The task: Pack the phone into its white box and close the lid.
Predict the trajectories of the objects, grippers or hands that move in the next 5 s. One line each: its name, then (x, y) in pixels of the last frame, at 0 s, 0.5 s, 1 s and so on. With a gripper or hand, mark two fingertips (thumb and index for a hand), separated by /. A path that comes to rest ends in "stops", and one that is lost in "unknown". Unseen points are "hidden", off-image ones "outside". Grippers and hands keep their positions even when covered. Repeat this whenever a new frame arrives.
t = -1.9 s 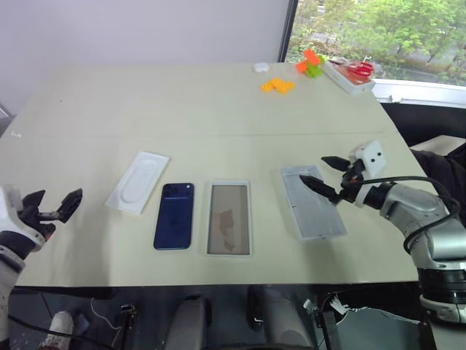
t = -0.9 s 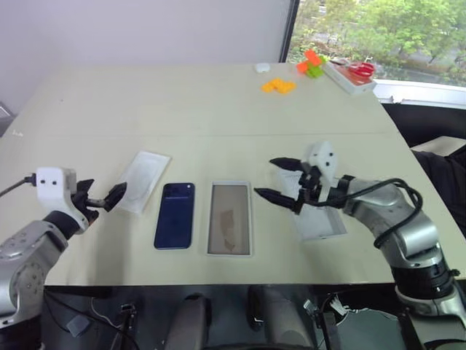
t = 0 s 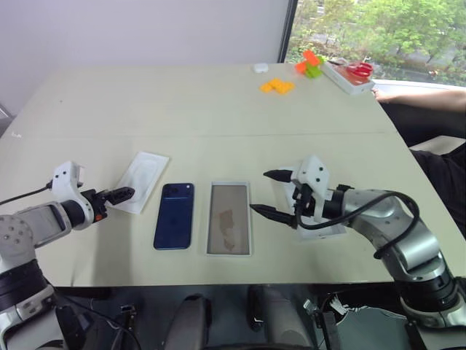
white insert tray: (138, 182) (143, 178) (135, 168) (202, 196) (229, 209) (227, 212) (227, 215) stops
left gripper: (135, 191)/(116, 197) (124, 195)/(121, 198) (116, 187)/(115, 190) (177, 213)/(175, 216) (205, 225)/(203, 228) (205, 228)/(203, 232) (208, 232)/(205, 236) (210, 233)/(191, 237) (181, 241)/(157, 214) (170, 248)/(150, 219) (162, 234)/(140, 216)
right gripper: (250, 206)/(263, 174) (248, 206)/(262, 173) (248, 205)/(261, 172) (272, 203)/(287, 174) (282, 204)/(297, 176) (279, 204)/(293, 175) (277, 203)/(290, 175) (272, 198)/(285, 170) (232, 200)/(232, 198) (233, 205)/(234, 203) (226, 198)/(226, 196)
human hand: (374, 95)/(371, 90) (384, 96)/(382, 76) outside outside outside outside outside outside outside outside outside

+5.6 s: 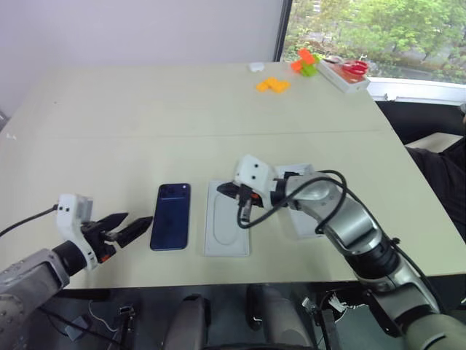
dark blue phone: (174, 216) (174, 216) (174, 216) (174, 215) (180, 211) (167, 220) (167, 221) (168, 217) (173, 210) (189, 207) (226, 213)
left gripper: (153, 217)/(129, 213) (149, 225)/(143, 227) (161, 225)/(157, 230) (173, 226)/(165, 229) (180, 217)/(172, 222) (186, 222)/(180, 227) (171, 216)/(167, 222) (165, 217)/(164, 222) (167, 215)/(165, 220) (184, 214)/(182, 218) (221, 219)/(218, 223)
right gripper: (217, 190)/(218, 187) (195, 204)/(196, 202) (191, 223)/(191, 220) (189, 225)/(189, 222) (194, 219)/(194, 217) (186, 228)/(186, 225) (185, 229)/(185, 226) (189, 218)/(189, 215) (213, 196)/(213, 193) (243, 190)/(244, 188) (260, 195)/(261, 192)

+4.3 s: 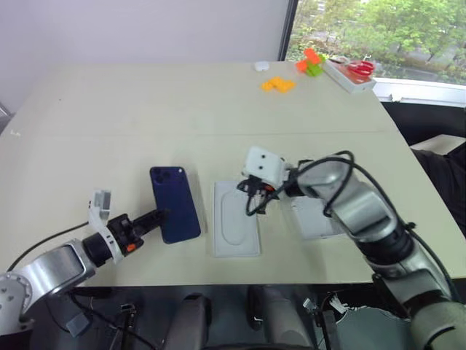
dark blue phone: (175, 204) (211, 210) (230, 212) (233, 214) stops
left gripper: (170, 211)/(167, 216) (206, 217)/(204, 221) (224, 218)/(222, 221) (228, 220)/(224, 223) (222, 225)/(216, 228) (196, 216)/(186, 216) (173, 201)/(165, 201) (198, 212)/(197, 214) (215, 219)/(213, 221) (194, 211)/(193, 213) (179, 212)/(178, 213)
right gripper: (237, 188)/(237, 186) (253, 193)/(254, 191) (260, 195)/(261, 192) (262, 195)/(263, 192) (262, 195)/(263, 193) (261, 194)/(261, 192) (258, 192)/(259, 190) (256, 192)/(257, 190) (255, 192)/(256, 190) (256, 191)/(257, 189) (264, 190)/(265, 188)

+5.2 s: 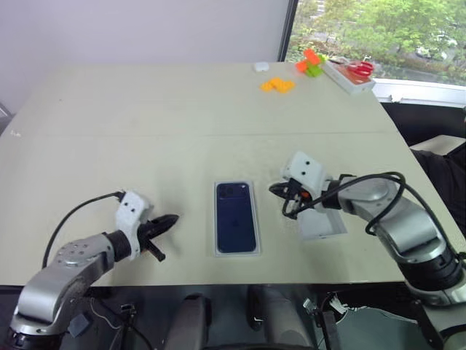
white insert tray: (236, 218) (236, 218) (250, 214) (261, 214) (261, 217) (261, 217) (261, 217) (258, 217) (253, 217) stops
dark blue phone: (234, 217) (234, 217) (249, 214) (261, 214) (261, 217) (261, 217) (261, 217) (257, 217) (253, 217) stops
white box base: (236, 219) (236, 219) (250, 216) (262, 216) (261, 218) (261, 218) (261, 218) (258, 218) (253, 218) stops
white box lid with phone picture: (312, 202) (312, 202) (315, 203) (315, 202) (315, 201) (316, 201) (316, 200) (269, 155) (203, 185) (218, 200) (232, 201)
left gripper: (179, 217)/(178, 217) (213, 223)/(212, 222) (228, 222)/(226, 220) (240, 220)/(238, 219) (237, 220)/(236, 219) (229, 229)/(228, 227) (232, 244)/(230, 241) (205, 218)/(203, 217) (184, 193)/(183, 192) (197, 188)/(195, 187) (229, 187)/(228, 185)
right gripper: (269, 190)/(269, 187) (256, 216)/(256, 213) (269, 214)/(270, 211) (282, 216)/(282, 213) (280, 225)/(290, 201) (284, 219)/(302, 201) (298, 217)/(294, 209) (264, 168)/(268, 167) (194, 182)/(198, 184) (210, 189)/(214, 192) (264, 174)/(269, 177)

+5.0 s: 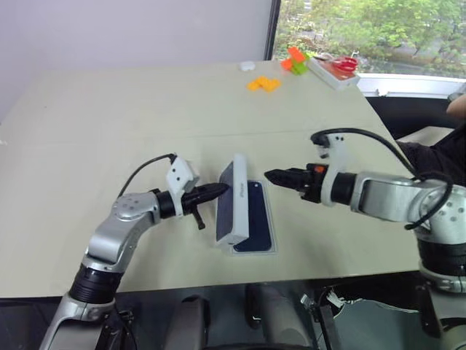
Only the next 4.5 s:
white box lid with phone picture: (232, 201) (235, 208) (241, 209) (249, 209) (255, 212) (254, 213) (256, 214) (257, 215) (259, 216) (255, 218)
left gripper: (229, 187)/(228, 185) (235, 178)/(234, 176) (204, 191)/(203, 189) (223, 213)/(221, 211) (229, 218)/(228, 217) (229, 217)/(228, 215) (231, 216)/(229, 215) (232, 216)/(231, 214) (229, 175)/(227, 174) (244, 195)/(242, 193)
right gripper: (264, 174)/(269, 177) (277, 182)/(292, 172) (276, 187)/(278, 185) (270, 195)/(271, 193) (274, 204)/(275, 202) (274, 208)/(275, 206) (276, 211)/(277, 209) (277, 214)/(278, 211) (291, 211)/(293, 209) (271, 241)/(272, 239)

